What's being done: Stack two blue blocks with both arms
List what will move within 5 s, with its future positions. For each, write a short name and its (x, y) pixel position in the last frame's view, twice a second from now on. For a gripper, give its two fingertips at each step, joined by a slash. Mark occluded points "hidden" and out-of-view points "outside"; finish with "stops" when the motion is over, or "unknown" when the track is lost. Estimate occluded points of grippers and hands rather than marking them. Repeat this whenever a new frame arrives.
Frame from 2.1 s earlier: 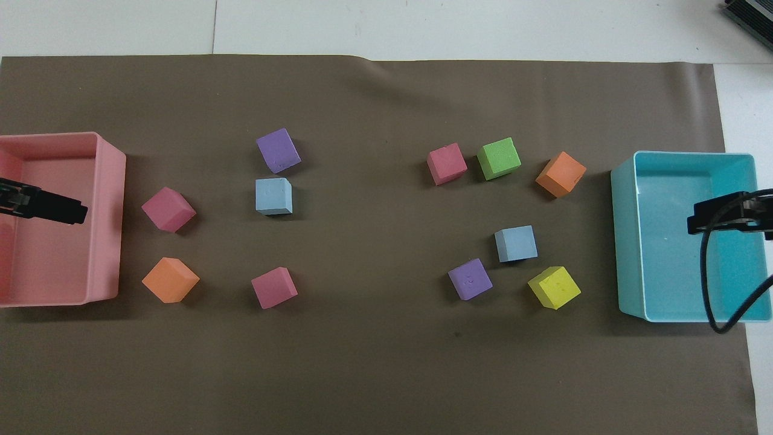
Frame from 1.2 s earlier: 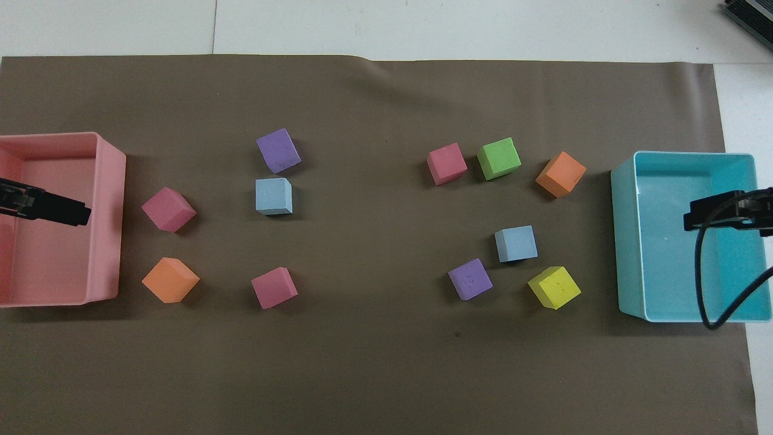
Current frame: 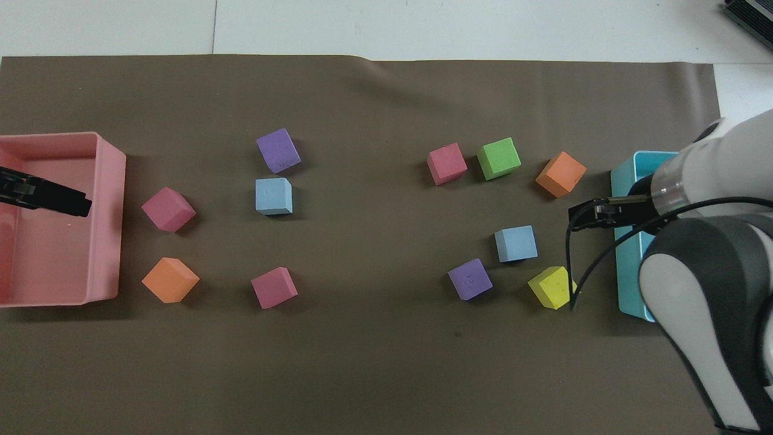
light blue block: (516, 243) (516, 243) (516, 243) (516, 243) (516, 243) (518, 238) (517, 223) (479, 213) (408, 222) (379, 232) (378, 238)
robot's left gripper: (80, 206)/(12, 192) (80, 206)/(11, 192) (80, 207)/(11, 192) (80, 207)/(12, 192) (80, 207)/(12, 192) (84, 209)/(16, 193) (85, 210)/(17, 194) (85, 210)/(17, 195) (84, 210)/(17, 195) (90, 202)/(23, 186) (119, 182)/(55, 167)
robot's right gripper: (631, 222)/(575, 223) (569, 225)/(522, 227) (549, 232)/(506, 233) (531, 234)/(491, 237) (532, 240)/(492, 243) (526, 238)/(501, 241) (534, 216)/(507, 220) (492, 204)/(464, 207) (412, 220)/(385, 220) (390, 226)/(363, 224) (391, 235)/(365, 234)

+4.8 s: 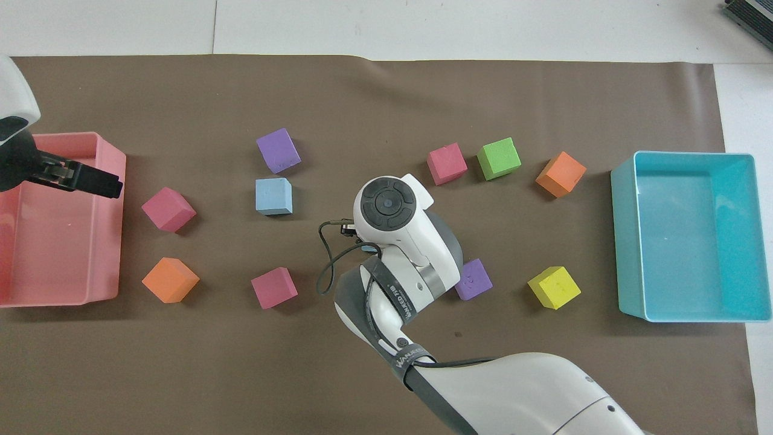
robot's left gripper: (111, 188)/(46, 173) (144, 170)/(81, 158) (181, 168)/(122, 156) (213, 172)/(158, 163) (245, 180)/(195, 170) (273, 194)/(224, 181) (270, 205)/(222, 193) (278, 200)/(232, 195) (284, 196)/(240, 193) (289, 203)/(246, 200) (293, 204)/(251, 202)
robot's right gripper: (391, 233)/(365, 231) (392, 235)/(366, 236) (392, 237)/(364, 238) (398, 227)/(354, 228) (428, 208)/(379, 207) (434, 199)/(393, 198) (435, 206)/(412, 205) (423, 224)/(423, 224) (419, 235)/(419, 235) (410, 243)/(409, 243) (411, 242)/(411, 242)

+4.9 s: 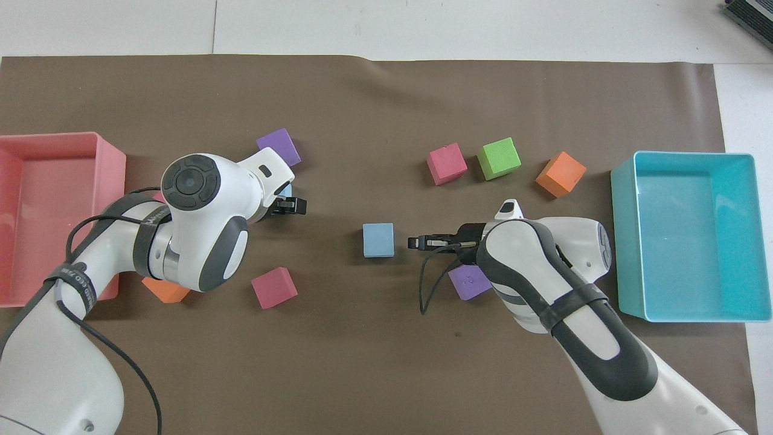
robot's left gripper: (293, 205)/(251, 202) (295, 204)/(256, 201) (286, 197)/(260, 196) (302, 194)/(274, 196) (361, 215)/(331, 216) (383, 228)/(355, 227) (386, 231)/(358, 229) (392, 236)/(364, 234) (394, 239)/(366, 237) stops

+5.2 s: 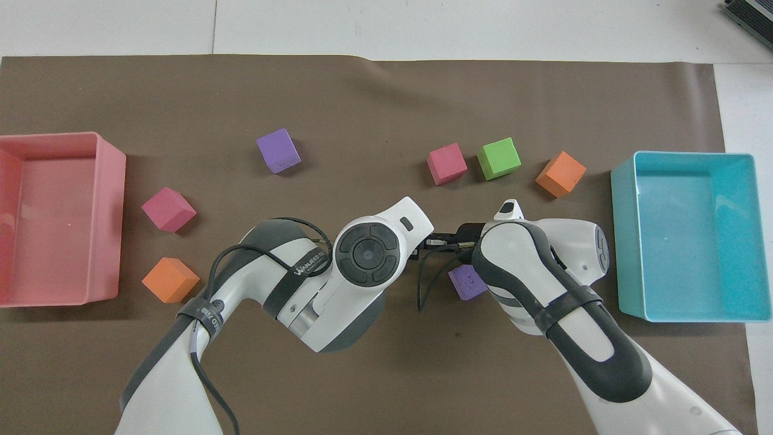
robot's left gripper: (393, 245)/(365, 242) (393, 245)/(365, 242) (396, 244)/(359, 241) (400, 244)/(354, 240) (401, 238)/(354, 234) (388, 235)/(340, 231) (326, 234)/(275, 227) (256, 227)/(201, 220) (142, 215)/(79, 201) (92, 213)/(21, 199) (86, 216)/(16, 202)
robot's right gripper: (411, 241)/(411, 241) (411, 241)/(411, 241) (411, 241)/(411, 241) (411, 241)/(411, 241) (411, 241)/(411, 241) (414, 239)/(414, 239) (421, 225)/(421, 225) (470, 200)/(469, 200) (543, 190)/(516, 196) (618, 201)/(568, 207) (714, 212)/(656, 210)

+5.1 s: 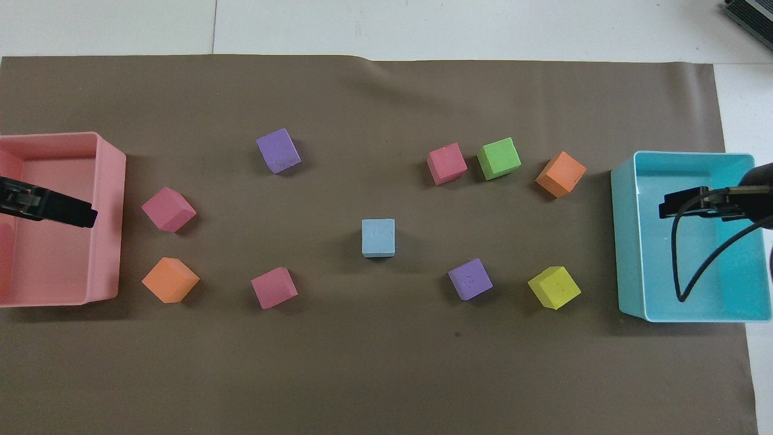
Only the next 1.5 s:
robot's left gripper: (86, 217)/(16, 203) (69, 217)/outside stops
robot's right gripper: (727, 212)/(668, 210) outside/(732, 205) (766, 225)/(701, 216) outside/(709, 215)

